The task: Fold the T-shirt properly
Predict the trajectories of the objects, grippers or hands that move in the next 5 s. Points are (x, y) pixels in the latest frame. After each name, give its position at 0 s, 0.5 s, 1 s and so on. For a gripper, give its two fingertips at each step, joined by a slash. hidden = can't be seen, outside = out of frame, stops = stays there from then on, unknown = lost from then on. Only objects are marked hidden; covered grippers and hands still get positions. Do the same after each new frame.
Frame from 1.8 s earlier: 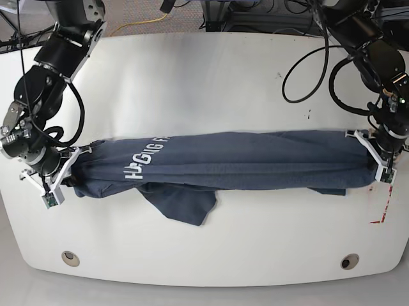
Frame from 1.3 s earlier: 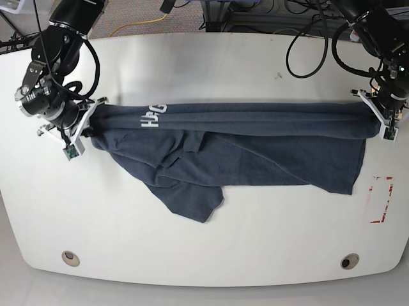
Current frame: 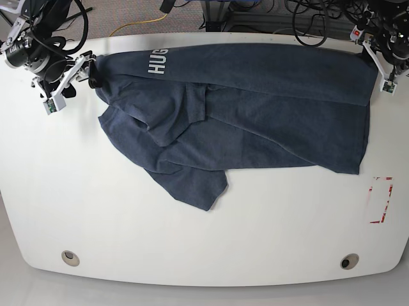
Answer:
robot's left gripper: (389, 74)/(367, 66) (390, 89)/(368, 81) (371, 91)/(350, 82) (376, 82)/(355, 73) (374, 80)/(354, 71) (374, 80)/(354, 71) (375, 80)/(354, 71) (375, 80)/(354, 71) (375, 80)/(354, 71) (377, 87)/(356, 78) (388, 98)/(366, 91)
robot's right gripper: (96, 86)/(74, 92) (118, 85)/(95, 92) (129, 87)/(112, 91) (108, 82)/(99, 84) (105, 96)/(95, 99) (151, 114)/(127, 124) (166, 115)/(157, 118) (161, 136)/(161, 137) (151, 138)/(148, 138) (132, 145)/(109, 149) (141, 165)/(119, 167)

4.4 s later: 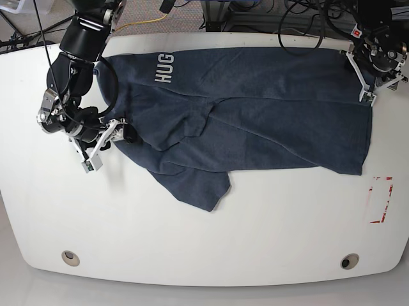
dark blue T-shirt: (236, 117) (236, 117) (236, 117) (236, 117) (236, 117) (236, 117) (236, 117) (236, 117) (236, 117) (233, 129) (229, 135)
robot's left gripper: (375, 81)/(355, 73) (380, 99)/(359, 91) (390, 98)/(368, 92) (390, 97)/(368, 92) (391, 100)/(369, 95) (399, 140)/(375, 138) (387, 159)/(358, 159) (376, 161)/(350, 162) (366, 164)/(342, 165) (354, 168)/(353, 168) (360, 173)/(359, 173)
robot's right gripper: (133, 140)/(110, 145) (138, 161)/(115, 165) (147, 175)/(126, 175) (172, 188)/(152, 189) (180, 185)/(170, 186) (177, 187)/(177, 187) (177, 186)/(176, 186) (177, 186)/(177, 186) (177, 187)/(176, 187) (170, 203)/(169, 203) (156, 211)/(155, 212)

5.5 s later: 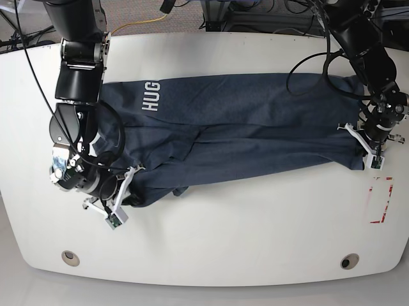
dark blue T-shirt: (226, 131) (225, 117) (226, 107) (225, 99) (225, 98) (225, 98) (224, 99) (221, 97) stops
robot's left gripper: (361, 159)/(361, 159) (365, 135)/(365, 135) (364, 110)/(363, 110) (371, 105)/(355, 101) (372, 117)/(355, 111) (351, 117)/(335, 110) (344, 100)/(332, 96) (342, 112)/(330, 108) (343, 113)/(332, 110) (343, 113)/(332, 110) (349, 112)/(337, 108)
robot's right gripper: (139, 203)/(139, 203) (130, 168)/(129, 168) (131, 131)/(131, 131) (132, 109)/(131, 110) (118, 106)/(95, 111) (150, 130)/(128, 137) (137, 127)/(127, 129) (121, 107)/(112, 109) (99, 110)/(89, 112) (128, 106)/(119, 108) (117, 100)/(109, 100)

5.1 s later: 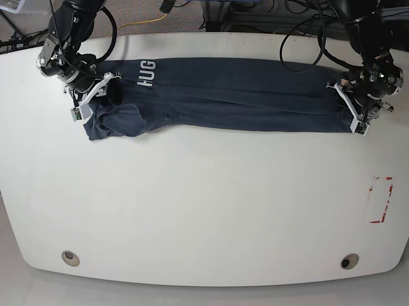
dark blue T-shirt: (219, 96) (219, 96) (217, 96) (215, 95) (215, 96) (211, 96) (192, 95) (184, 96) (178, 95) (174, 95) (172, 94)
robot's left gripper: (352, 113)/(340, 108) (382, 110)/(359, 107) (362, 97)/(342, 98) (354, 104)/(335, 106) (329, 105)/(327, 105) (329, 114)/(327, 113) (261, 108)/(258, 106) (220, 115)/(218, 113) (207, 113)/(197, 101) (188, 114)/(181, 100) (184, 114)/(171, 87)

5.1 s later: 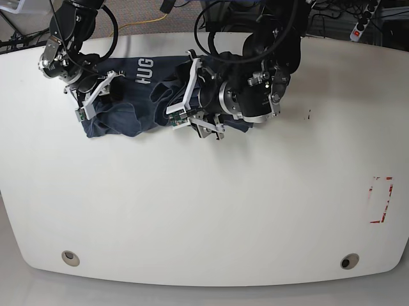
dark blue T-shirt: (172, 94) (173, 94) (176, 95) (180, 95) stops
robot's left gripper: (178, 113)/(167, 85) (181, 118)/(170, 90) (192, 124)/(180, 96) (213, 130)/(197, 105) (207, 128)/(191, 103) (228, 140)/(210, 117) (223, 132)/(204, 109) (214, 132)/(202, 109) (230, 146)/(214, 123) (214, 124)/(203, 101) (232, 148)/(216, 127)

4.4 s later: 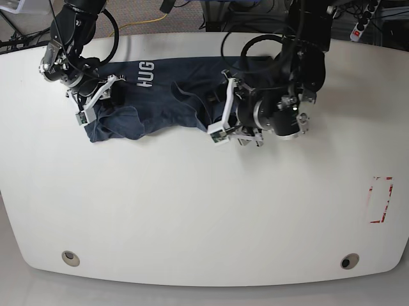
dark blue T-shirt: (181, 96) (182, 96) (182, 96) (181, 95) (179, 94) (179, 93) (180, 93) (180, 94) (183, 95) (191, 101) (195, 104)
robot's left gripper: (221, 126)/(208, 104) (226, 141)/(212, 120) (290, 146)/(273, 128) (248, 113)/(242, 100) (216, 115)/(212, 101) (218, 118)/(213, 103) (208, 94)/(207, 79) (190, 121)/(187, 106) (238, 103)/(236, 89) (272, 116)/(266, 104) (274, 144)/(265, 134)
robot's right gripper: (120, 102)/(111, 103) (120, 102)/(111, 103) (120, 102)/(112, 103) (120, 102)/(112, 103) (120, 102)/(111, 103) (122, 102)/(114, 103) (123, 104)/(114, 105) (123, 104)/(115, 105) (124, 105)/(116, 106) (127, 105)/(119, 106) (128, 108)/(118, 111)

